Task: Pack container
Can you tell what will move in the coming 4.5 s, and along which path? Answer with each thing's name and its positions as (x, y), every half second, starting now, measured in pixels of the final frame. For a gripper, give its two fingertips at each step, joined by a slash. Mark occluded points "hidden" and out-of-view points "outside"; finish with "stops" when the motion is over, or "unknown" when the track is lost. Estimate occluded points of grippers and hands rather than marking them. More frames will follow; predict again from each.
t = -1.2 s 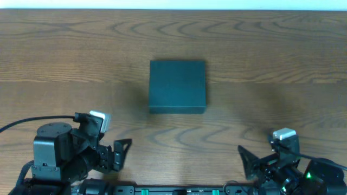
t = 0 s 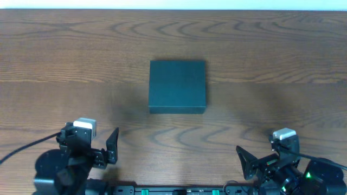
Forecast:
robot's right gripper: (238, 147)/(267, 136) (238, 147)/(267, 137) (238, 147)/(267, 137) (238, 147)/(267, 137) (239, 146)/(269, 136) (244, 135)/(275, 129) (238, 140)/(265, 136) stops

